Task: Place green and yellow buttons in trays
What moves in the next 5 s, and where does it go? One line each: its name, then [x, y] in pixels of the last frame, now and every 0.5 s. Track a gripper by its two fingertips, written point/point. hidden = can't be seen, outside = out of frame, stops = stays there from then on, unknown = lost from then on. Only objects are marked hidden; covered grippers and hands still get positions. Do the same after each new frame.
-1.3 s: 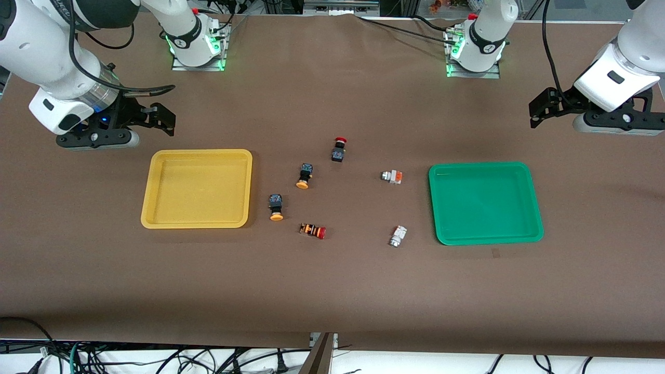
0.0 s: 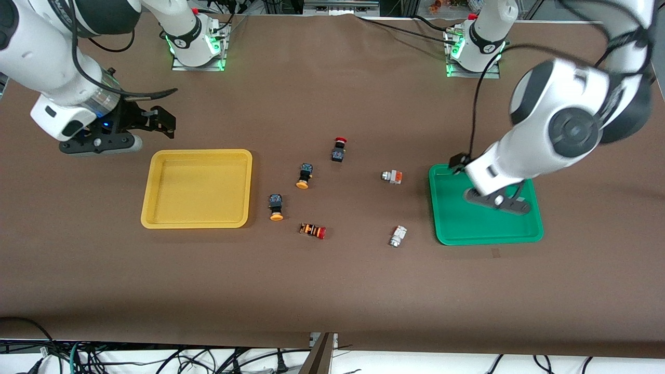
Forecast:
yellow-capped black button: [275, 207] [275, 207] [275, 207] [275, 207] [275, 207] [274, 207] [272, 207] hidden [198, 197] hidden [198, 197]
white button: [398, 236] [398, 236] hidden hidden hidden hidden hidden hidden [461, 196] stops
robot's left gripper: [455, 170]/[490, 179] [405, 223]/[434, 233] [386, 227]/[410, 238] [391, 232]/[401, 237] [421, 209]/[430, 214] [467, 189]/[476, 194] [459, 194]/[468, 198] [444, 189]/[470, 204] [398, 175]/[424, 187] [387, 172]/[410, 185] [378, 171]/[402, 183]
robot's right gripper: [132, 139]/[170, 136] [182, 167]/[216, 162] [241, 196]/[270, 195] [250, 202]/[277, 201] [256, 202]/[282, 203] [267, 204]/[280, 204] [247, 203]/[259, 202] [190, 198]/[202, 196] [186, 196]/[206, 192] [207, 193]/[230, 191] [262, 182]/[287, 184]

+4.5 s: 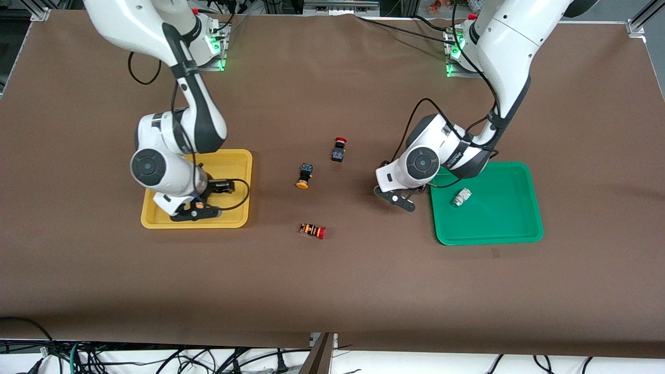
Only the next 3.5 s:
yellow-capped black button: [304, 176] [304, 176] [304, 176] [303, 178] [302, 179] hidden hidden [221, 190]
robot's left gripper: [387, 172]/[410, 185] [378, 171]/[402, 183] [380, 174]/[398, 183] [410, 178]/[429, 187] [477, 199]/[495, 210] [473, 202]/[498, 218] [510, 193]/[546, 210] [555, 151]/[602, 152]
robot's right gripper: [207, 193]/[230, 191] [262, 182]/[287, 184] [294, 176]/[318, 179] [295, 181]/[311, 184] [275, 187]/[284, 187] [220, 197]/[230, 196] [211, 195]/[235, 193] [195, 181]/[226, 179]

